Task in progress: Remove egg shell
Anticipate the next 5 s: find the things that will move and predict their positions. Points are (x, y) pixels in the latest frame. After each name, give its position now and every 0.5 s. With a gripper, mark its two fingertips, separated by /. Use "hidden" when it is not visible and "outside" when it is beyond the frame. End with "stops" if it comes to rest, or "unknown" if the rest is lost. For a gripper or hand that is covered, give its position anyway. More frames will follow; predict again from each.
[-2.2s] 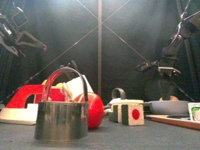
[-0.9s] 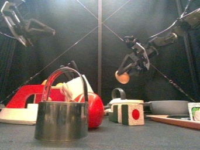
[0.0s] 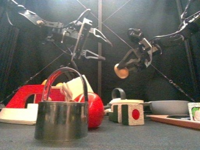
brown toy egg: (121, 71) (124, 73) (124, 72) (124, 72) (124, 73) (123, 74) (124, 75) (124, 77) (123, 80) (122, 83) hidden
brown eggshell piece: (123, 74) (126, 75) (126, 75) (126, 75) (126, 76) (126, 77) (126, 77) (126, 79) (126, 82) (125, 85) hidden
robot's left gripper: (101, 58)/(109, 45) (107, 69)/(117, 56) (109, 73)/(119, 60) (114, 76)/(125, 64) (114, 76)/(124, 63) (113, 77)/(124, 64) (111, 78)/(122, 65) (112, 78)/(121, 66) (110, 80)/(119, 69) (109, 80)/(118, 70) (110, 79)/(117, 71)
robot's right gripper: (121, 62)/(121, 69) (122, 64)/(123, 70) (123, 62)/(122, 68) (123, 63)/(122, 69) (123, 64)/(122, 70) (123, 66)/(122, 72) (123, 66)/(122, 72) (124, 68)/(123, 73) (125, 71)/(123, 76) (132, 76)/(130, 81) (132, 76)/(130, 81)

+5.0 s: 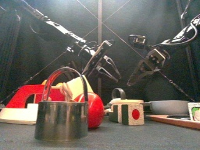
brown toy egg: hidden hidden hidden hidden hidden hidden hidden hidden hidden (124, 95) (121, 78)
brown eggshell piece: hidden hidden hidden hidden hidden hidden hidden hidden hidden (126, 96) (123, 80)
robot's left gripper: (110, 79)/(117, 71) (105, 73)/(112, 65) (93, 66)/(98, 58) (88, 67)/(93, 59) (92, 62)/(96, 54) (93, 56)/(96, 48) (91, 57)/(95, 49) (91, 58)/(94, 50) (90, 59)/(94, 51) (90, 59)/(94, 51) (93, 63)/(99, 52)
robot's right gripper: (132, 76)/(130, 81) (128, 83)/(128, 87) (132, 104)/(131, 101) (124, 97)/(127, 96) (118, 89)/(127, 95) (117, 96)/(130, 101) (119, 106)/(132, 109) (117, 108)/(130, 111) (117, 111)/(129, 113) (120, 92)/(128, 94) (119, 68)/(122, 75)

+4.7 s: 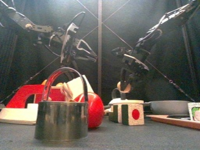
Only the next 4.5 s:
brown toy egg: (124, 87) (119, 73) (117, 69) stops
brown eggshell piece: (126, 89) (121, 75) (120, 71) (119, 71) (119, 71) (119, 71) (119, 71) (119, 71) (120, 72) (123, 77)
robot's left gripper: (90, 59)/(94, 51) (95, 65)/(103, 52) (101, 70)/(109, 55) (106, 71)/(114, 56) (107, 70)/(114, 56) (107, 70)/(115, 56) (108, 73)/(116, 59) (108, 72)/(115, 59) stops
robot's right gripper: (122, 83)/(128, 86) (118, 67)/(120, 73) (119, 67)/(120, 73) (118, 68)/(119, 73) (118, 68)/(119, 73) (118, 68)/(119, 73) (118, 67)/(119, 72) (118, 67)/(119, 72) (119, 69)/(121, 74) (125, 75)/(126, 79)

